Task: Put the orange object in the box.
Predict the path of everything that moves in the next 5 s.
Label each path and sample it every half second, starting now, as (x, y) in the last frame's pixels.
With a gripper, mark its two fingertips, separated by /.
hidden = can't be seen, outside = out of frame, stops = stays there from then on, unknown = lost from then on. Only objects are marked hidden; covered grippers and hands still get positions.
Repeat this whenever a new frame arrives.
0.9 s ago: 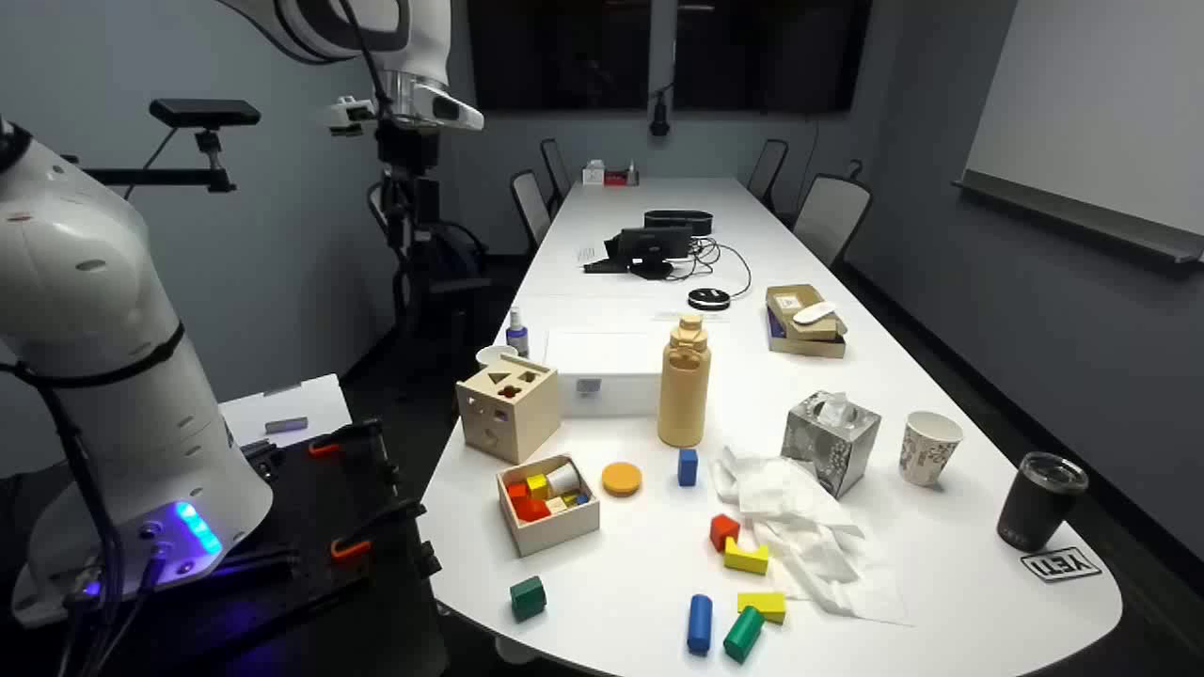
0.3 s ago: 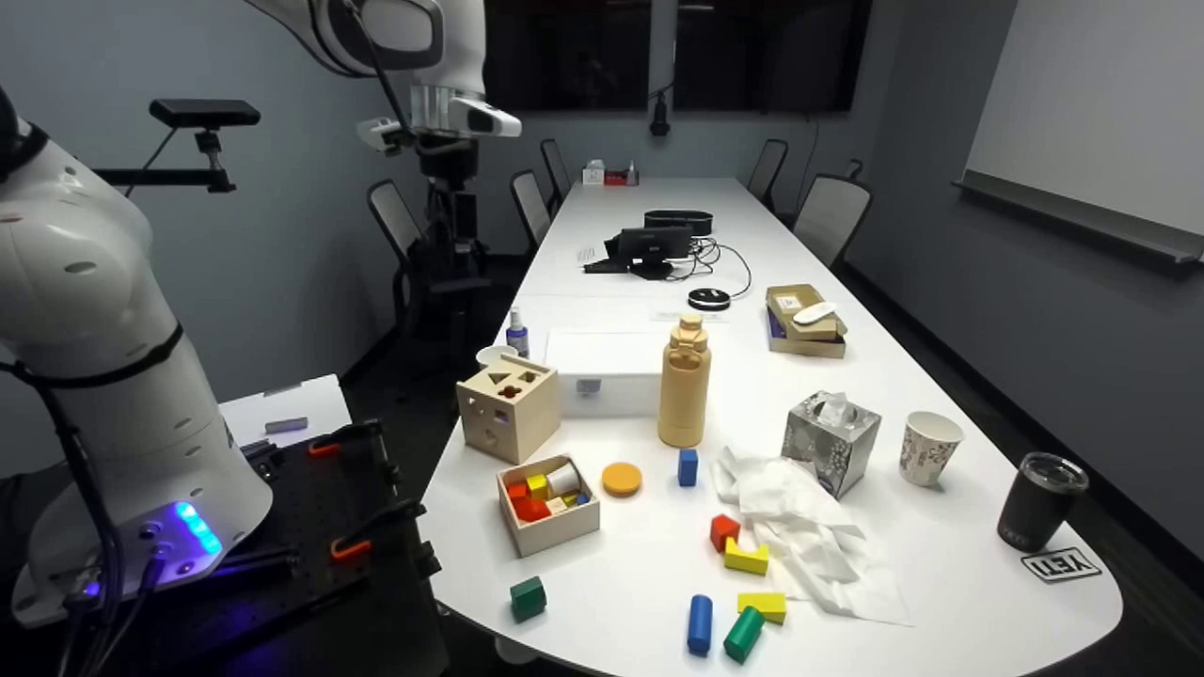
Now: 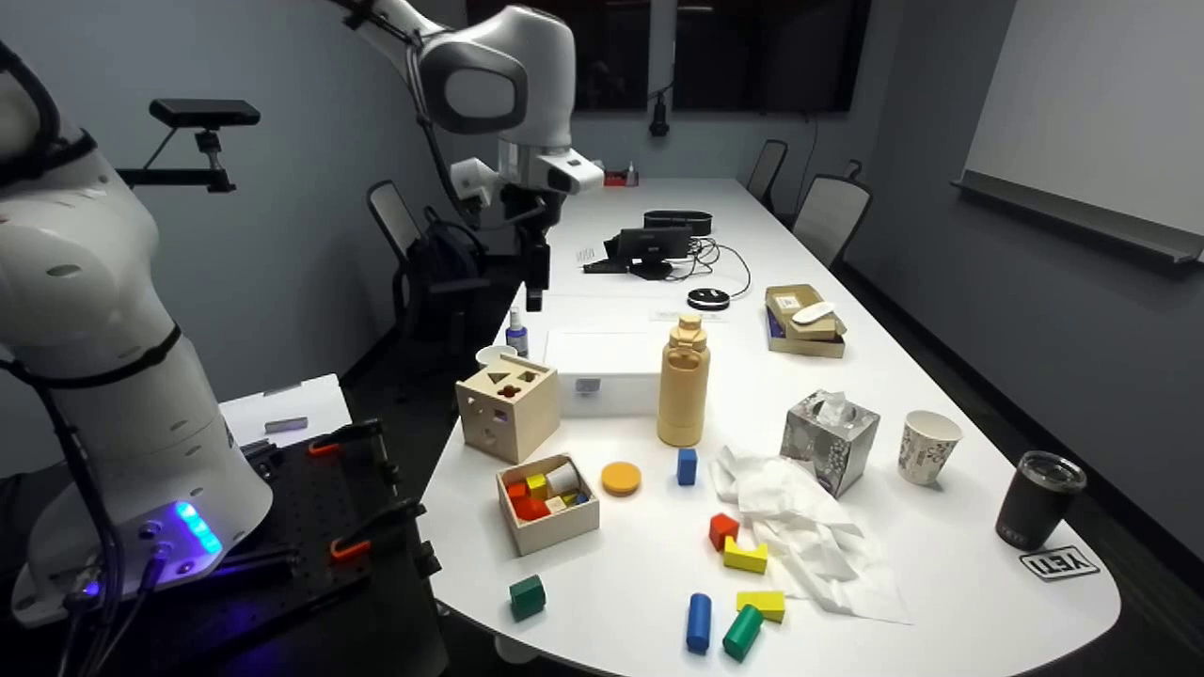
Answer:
orange round disc: (621, 478) (621, 478) (621, 478) (621, 478) (621, 477) (620, 474) (607, 444) (589, 434) (566, 445) (543, 457) (534, 471)
gripper: (536, 309)/(526, 281) (620, 381)/(616, 345) (629, 464)/(624, 427) (635, 490)/(629, 454) (623, 494)/(615, 460) (619, 494)/(611, 467) (613, 479)/(603, 454) (589, 423)/(577, 401) (552, 423)/(544, 403) (541, 468)/(535, 447) (524, 498)/(519, 478)

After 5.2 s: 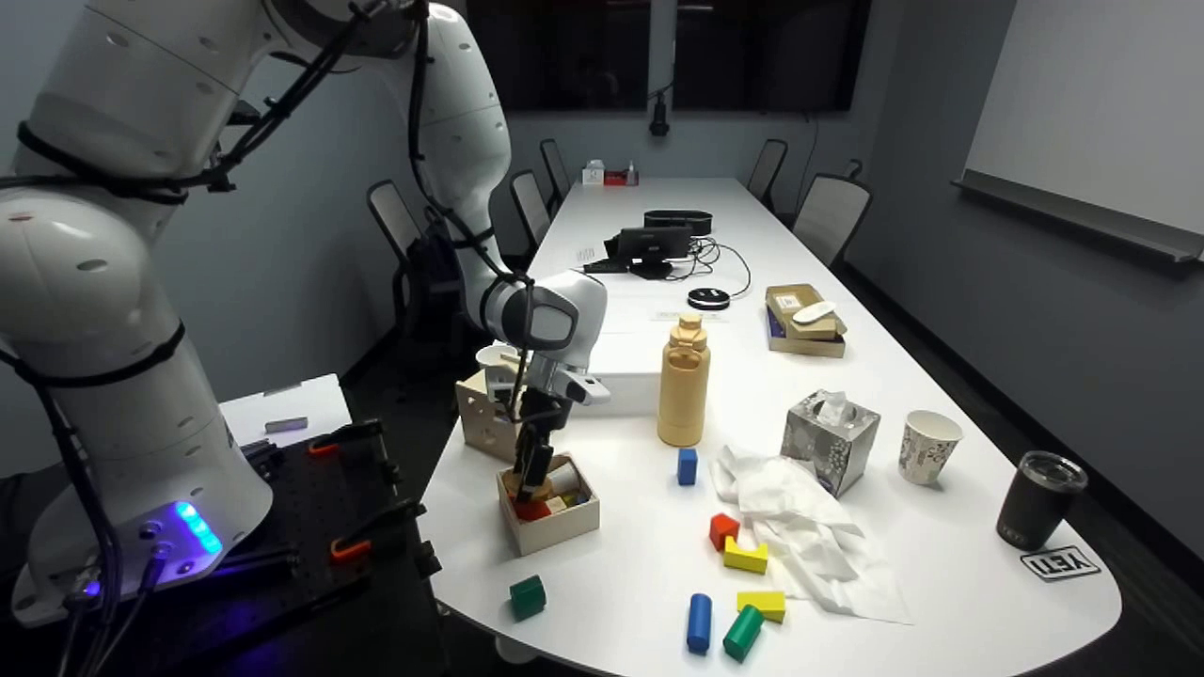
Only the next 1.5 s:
gripper: (523, 503)/(518, 483) (535, 493)/(530, 469) (544, 484)/(539, 458) (534, 403)/(525, 380)

